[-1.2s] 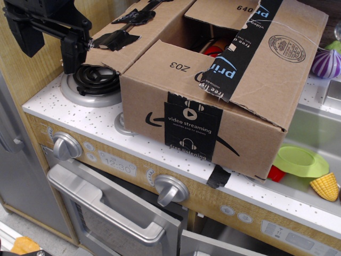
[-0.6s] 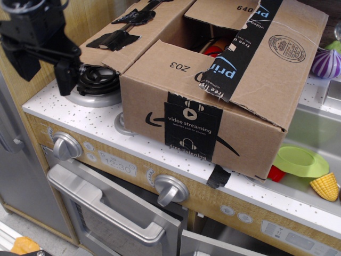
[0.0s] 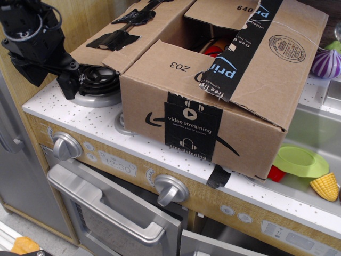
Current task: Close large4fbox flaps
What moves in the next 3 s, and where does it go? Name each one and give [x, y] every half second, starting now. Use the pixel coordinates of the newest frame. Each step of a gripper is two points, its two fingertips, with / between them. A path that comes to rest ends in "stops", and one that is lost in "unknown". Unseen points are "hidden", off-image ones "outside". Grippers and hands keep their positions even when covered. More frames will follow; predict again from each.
cardboard box flap with black tape: [133, 27] [132, 25] [133, 19] [138, 9] [152, 6] [168, 10] [179, 19]
black robot gripper: [38, 86]/[70, 99] [48, 76]/[75, 88] [56, 61]/[80, 74] [65, 41]/[86, 58] [84, 28]/[106, 47] [115, 21]/[140, 40] [140, 33]/[170, 47]

